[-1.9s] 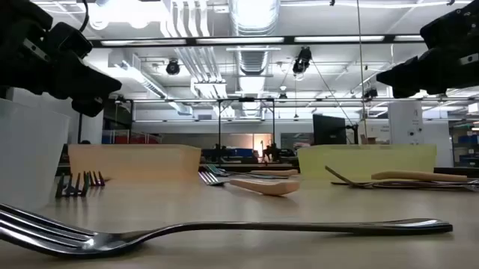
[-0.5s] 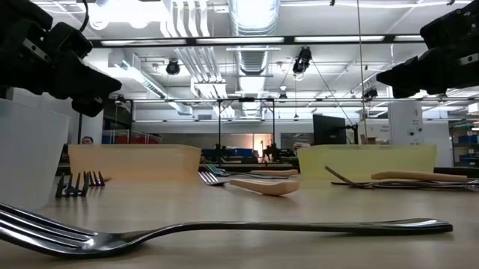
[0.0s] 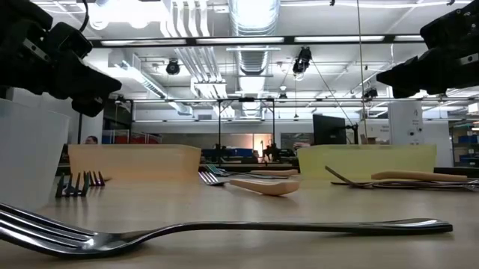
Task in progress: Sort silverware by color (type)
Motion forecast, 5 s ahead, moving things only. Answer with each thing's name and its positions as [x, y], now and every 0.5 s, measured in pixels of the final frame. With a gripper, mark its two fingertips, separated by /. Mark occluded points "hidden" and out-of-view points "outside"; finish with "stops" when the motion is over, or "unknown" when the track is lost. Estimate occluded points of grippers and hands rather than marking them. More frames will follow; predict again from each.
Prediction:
robot's right gripper: [379, 96]/[377, 97] [379, 96]/[377, 97] [367, 92]/[366, 92] [363, 84]/[363, 85] [363, 97]/[363, 98] [352, 79]/[354, 82] [367, 84]/[373, 90] [375, 106]/[382, 112] [382, 122]/[387, 126] [394, 143]/[398, 145] [398, 158]/[400, 159]

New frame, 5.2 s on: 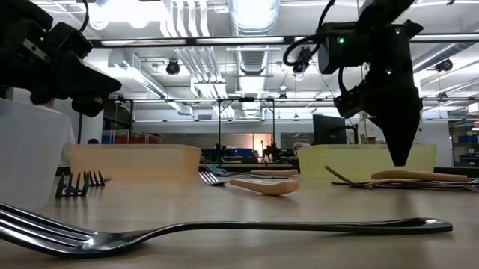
wooden-handled fork: [448, 178] [448, 178] [449, 165] [415, 140] [357, 106] hidden hidden hidden hidden hidden hidden
robot's right gripper: [402, 167]/[403, 166] [401, 184]/[400, 182] [402, 177]/[402, 177] [360, 131]/[361, 132] [314, 86]/[316, 85] [333, 129]/[334, 127] [334, 135]/[336, 131] [288, 112]/[292, 114] [261, 128]/[267, 129] [252, 141]/[257, 142] [253, 153]/[258, 153]

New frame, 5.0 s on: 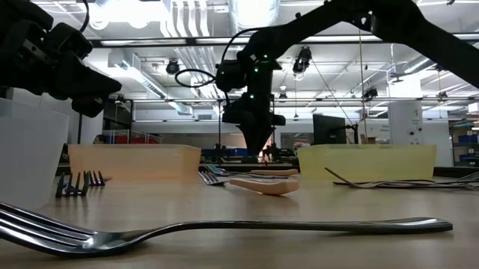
black-handled fork: [241, 173] [241, 173] [241, 173] [240, 173] [238, 170] [235, 163] [236, 165] [237, 168] [239, 171] [238, 171] [233, 162]
robot's right gripper: [253, 153]/[258, 153] [251, 161]/[256, 160] [251, 173]/[257, 171] [253, 182]/[255, 181] [253, 168]/[253, 168] [248, 159]/[248, 159] [250, 161]/[250, 161] [252, 170]/[252, 170] [256, 174]/[256, 174] stops

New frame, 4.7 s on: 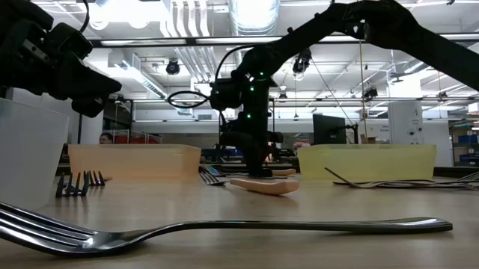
black-handled fork: [237, 171] [231, 155] [202, 111] [168, 103] hidden hidden hidden hidden hidden hidden hidden
wooden-handled fork: [259, 173] [259, 173] [259, 173] [259, 173] [259, 173] [259, 173] [259, 173] [259, 173] [259, 173] [259, 173] [277, 163]
robot's right gripper: [255, 176]/[257, 176] [252, 169]/[252, 169] [215, 107]/[216, 107] [171, 108]/[171, 109] [164, 133]/[164, 134] [190, 117]/[195, 118] [264, 128]/[266, 128] [280, 158]/[283, 158] [271, 165]/[276, 165] [277, 176]/[280, 175] [270, 169]/[272, 169]

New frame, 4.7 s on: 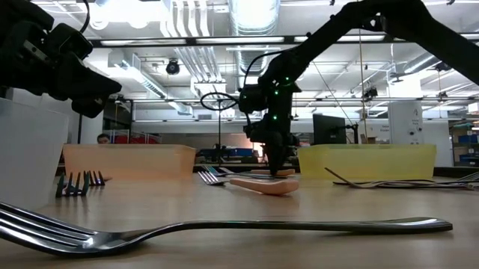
wooden-handled fork: [259, 173] [289, 157] [318, 141] [348, 125] hidden hidden hidden hidden hidden hidden hidden
silver metal fork: [245, 175] [245, 175] [245, 175] [245, 175] [245, 175] [245, 175] [245, 175] [245, 175] [242, 174] [240, 174] [241, 164]
robot's right gripper: [275, 176]/[277, 176] [266, 144]/[268, 144] [312, 88]/[313, 89] [366, 124]/[366, 124] [376, 128]/[377, 128] [329, 126]/[333, 130] [287, 130]/[289, 133] [265, 166]/[268, 166] [250, 177]/[253, 176] [254, 185]/[255, 185] [254, 170]/[254, 170]

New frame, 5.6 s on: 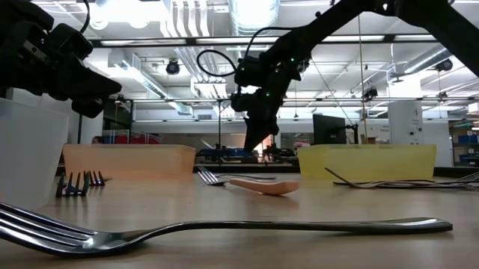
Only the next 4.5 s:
silver metal fork: [240, 150] [235, 148] [219, 133] [187, 116] [153, 121] hidden hidden hidden hidden hidden
robot's left gripper: [119, 89]/[119, 89] [122, 80]/[122, 80] outside [121, 8]/[121, 8] [124, 13]/[124, 13] [125, 16]/[125, 16] [125, 16]/[125, 16] [127, 20]/[127, 20] [140, 45]/[140, 45] [147, 57]/[145, 49]
robot's right gripper: [247, 150]/[247, 150] [242, 148]/[242, 148] [225, 137]/[225, 137] [183, 95]/[183, 95] [153, 114]/[153, 114] [157, 139]/[157, 139] [152, 134]/[155, 136] [158, 110]/[162, 115] [206, 83]/[208, 88] [244, 101]/[247, 107]

